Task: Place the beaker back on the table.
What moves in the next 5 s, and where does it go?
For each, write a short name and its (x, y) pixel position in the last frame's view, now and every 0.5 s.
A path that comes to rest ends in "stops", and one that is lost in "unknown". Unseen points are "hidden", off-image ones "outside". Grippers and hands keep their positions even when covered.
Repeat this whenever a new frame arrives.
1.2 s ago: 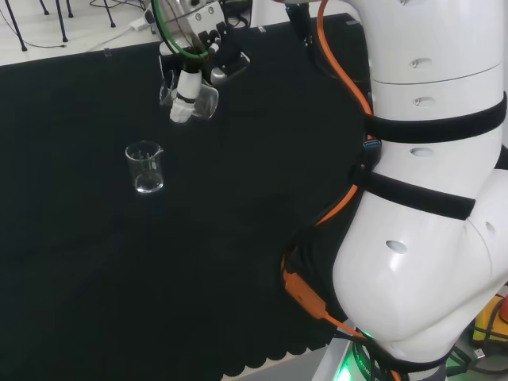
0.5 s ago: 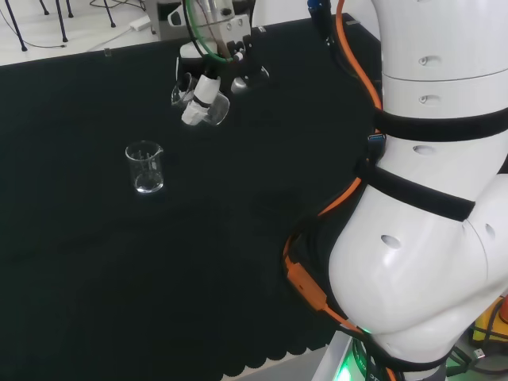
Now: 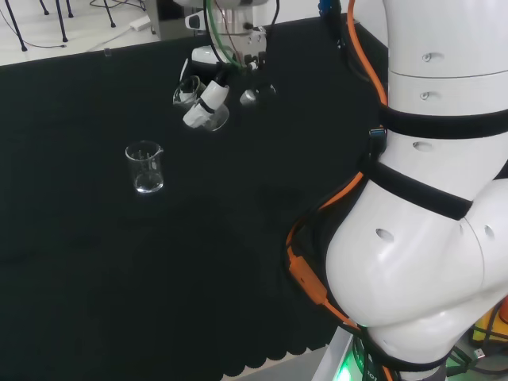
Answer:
clear glass beaker: (202, 104) (204, 114) (206, 125) (209, 136) (210, 143) (209, 145) (209, 148) (210, 149) stops
robot's hand: (190, 112) (193, 120) (194, 132) (196, 142) (197, 147) (196, 148) (196, 152) (197, 154) (202, 153) (203, 146) (199, 130)

